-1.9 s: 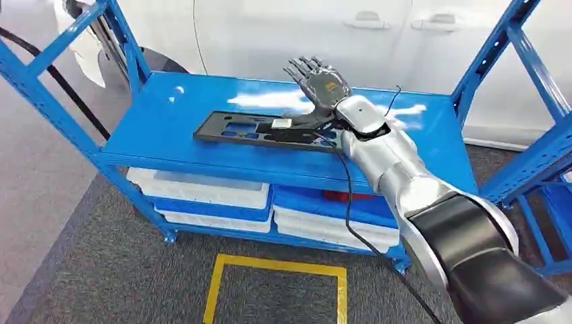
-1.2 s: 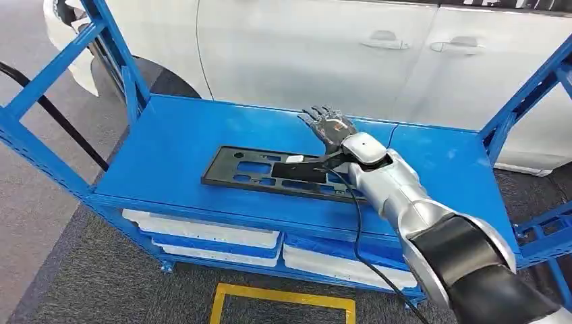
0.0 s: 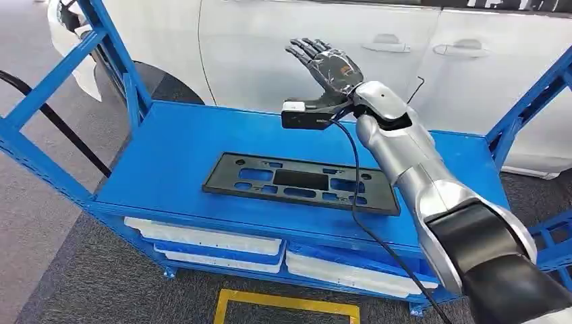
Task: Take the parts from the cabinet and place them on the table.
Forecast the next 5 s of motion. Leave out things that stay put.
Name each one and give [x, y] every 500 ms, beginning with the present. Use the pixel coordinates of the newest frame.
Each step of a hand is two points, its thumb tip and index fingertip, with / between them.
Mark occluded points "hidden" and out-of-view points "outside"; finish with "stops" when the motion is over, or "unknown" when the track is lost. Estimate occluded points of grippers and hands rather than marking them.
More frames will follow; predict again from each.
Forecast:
black license plate holder: [302, 183] [310, 186] [308, 188] [314, 188] [307, 188] [310, 185] [311, 172] [315, 164] [295, 159] [311, 94] [357, 50]
right robot hand: [288, 101]/[286, 48] [313, 194]/[306, 137] [309, 250]/[300, 190] [304, 243]/[294, 183] [304, 225]/[296, 171] [304, 214]/[301, 166] [323, 194]/[319, 152] [336, 180]/[331, 151] [324, 169]/[320, 148] [320, 135]/[343, 105] [332, 131]/[382, 91]

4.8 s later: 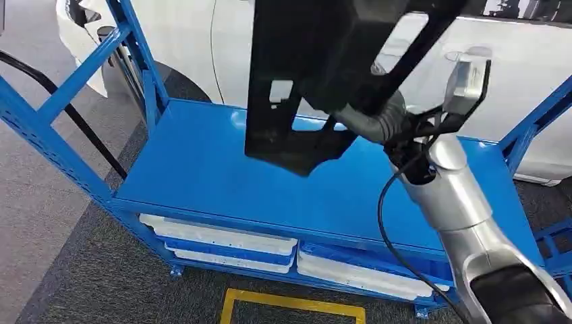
black license plate holder: [344, 31] [376, 78] [393, 96] [394, 91] [383, 80] [374, 72] [370, 70] [369, 70] [369, 70] [373, 70] [382, 71]
right robot hand: [326, 106]/[374, 66] [341, 168]/[394, 128] [349, 188]/[402, 151] [349, 179]/[398, 147] [342, 170]/[388, 137] [334, 160]/[380, 129] [330, 156]/[377, 126] [329, 156]/[377, 126] [328, 157]/[376, 127] [331, 157]/[379, 128] [337, 160]/[385, 131]

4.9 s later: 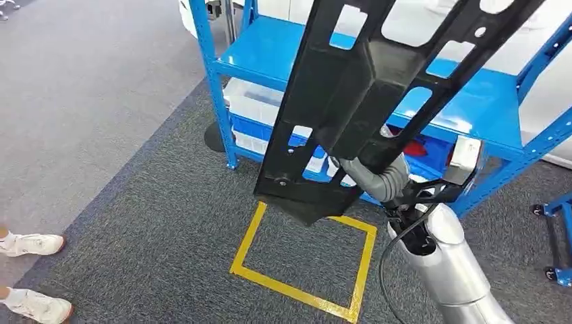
black license plate holder: [380, 70] [389, 76] [395, 85] [405, 111] [387, 180] [317, 216] [290, 226] [257, 233] [224, 253] [196, 291] [194, 294]
right robot hand: [335, 158]/[383, 130] [343, 164]/[393, 136] [352, 173]/[401, 144] [361, 196]/[408, 169] [353, 256]/[392, 224] [323, 290]/[356, 243] [305, 302]/[332, 253] [275, 307]/[298, 257] [247, 316]/[269, 269] [232, 323]/[249, 283] [232, 323]/[248, 285]
human hand: outside [4, 107]/[15, 112] [62, 87]/[72, 91] [96, 72]/[106, 76] [126, 56]/[135, 62] [167, 39]/[176, 44] [209, 31]/[217, 36] [250, 25]/[256, 30] [308, 26]/[314, 31] [362, 34]/[368, 40] [418, 49]/[423, 54]

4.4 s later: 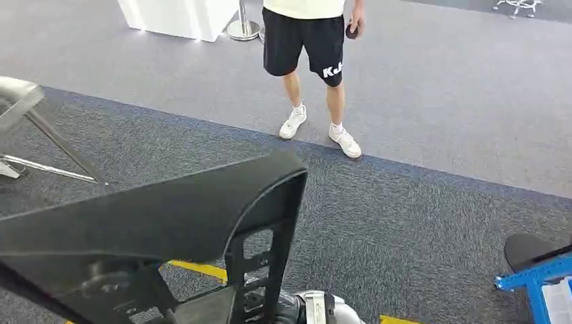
black license plate holder: [197, 291] [194, 293] [192, 295] [183, 315] [183, 315] [179, 300] [174, 295] [174, 288] [176, 292] [177, 299] [179, 305]
right robot hand: [232, 323]/[249, 283] [232, 323]/[248, 285] [232, 323]/[247, 286] [228, 323]/[240, 294] [231, 323]/[243, 300] [223, 323]/[234, 292] [223, 323]/[230, 297] [225, 323]/[232, 293] stops
human hand: [351, 31]/[357, 37] [407, 46]/[412, 51] [462, 60]/[467, 65] [528, 85]/[531, 92] outside outside outside outside outside outside outside

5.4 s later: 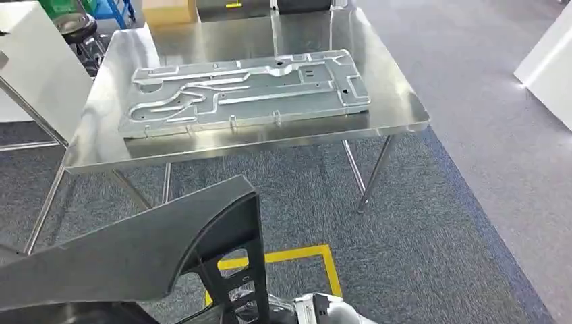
black license plate holder: [179, 307] [174, 309] [248, 175] [322, 40] [368, 54] [391, 89] [385, 108] [380, 118] [379, 111] [377, 99] [374, 87]
right robot hand: [226, 323]/[233, 293] [222, 323]/[228, 295] [286, 212]/[295, 175] [350, 101]/[362, 54] [384, 79]/[397, 50] [392, 97]/[406, 77] [395, 117]/[403, 83] [399, 118]/[407, 76] [445, 115]/[461, 69] [473, 179]/[495, 134] [481, 287]/[508, 249]

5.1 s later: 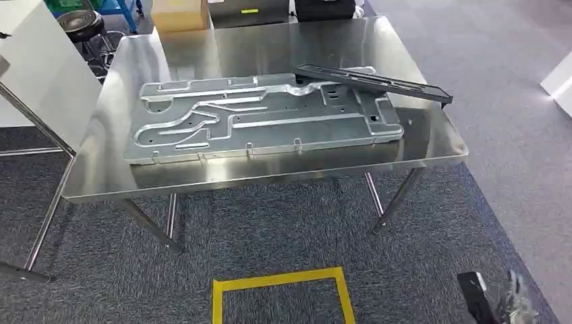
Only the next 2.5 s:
black license plate holder: [374, 84] [366, 78] [349, 56] [347, 44] [335, 22] [339, 17]
robot's right hand: [524, 295] outside outside outside outside outside

